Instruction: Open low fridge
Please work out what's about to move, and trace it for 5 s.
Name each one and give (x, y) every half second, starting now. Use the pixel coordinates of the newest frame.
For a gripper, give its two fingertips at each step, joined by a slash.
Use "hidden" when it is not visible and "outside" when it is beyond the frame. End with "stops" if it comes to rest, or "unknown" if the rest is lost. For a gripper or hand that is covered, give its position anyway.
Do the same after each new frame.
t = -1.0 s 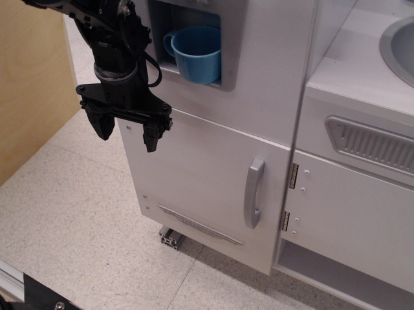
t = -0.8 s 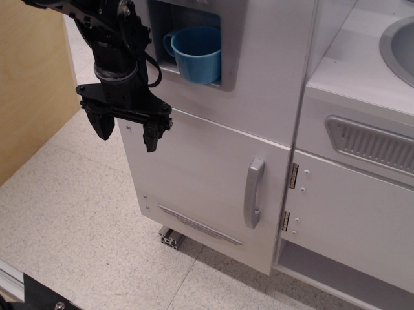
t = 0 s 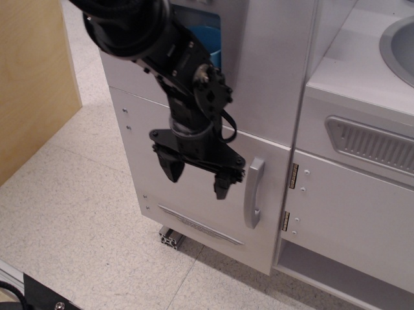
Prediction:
white fridge door with gray handle: (202, 181) (202, 181) (202, 181) (201, 184) (189, 196) (191, 194) (191, 194) (188, 196) (174, 207) (134, 222) (98, 234)
black robot gripper: (174, 181)/(221, 199) (218, 188)/(263, 205) (235, 189)/(268, 203) (234, 199)/(252, 207) (202, 225)/(217, 231) (183, 181)/(221, 198) (220, 147)/(269, 161) (245, 172)/(292, 191) (217, 203)/(263, 224) (157, 207)/(198, 229) (108, 204)/(146, 227)

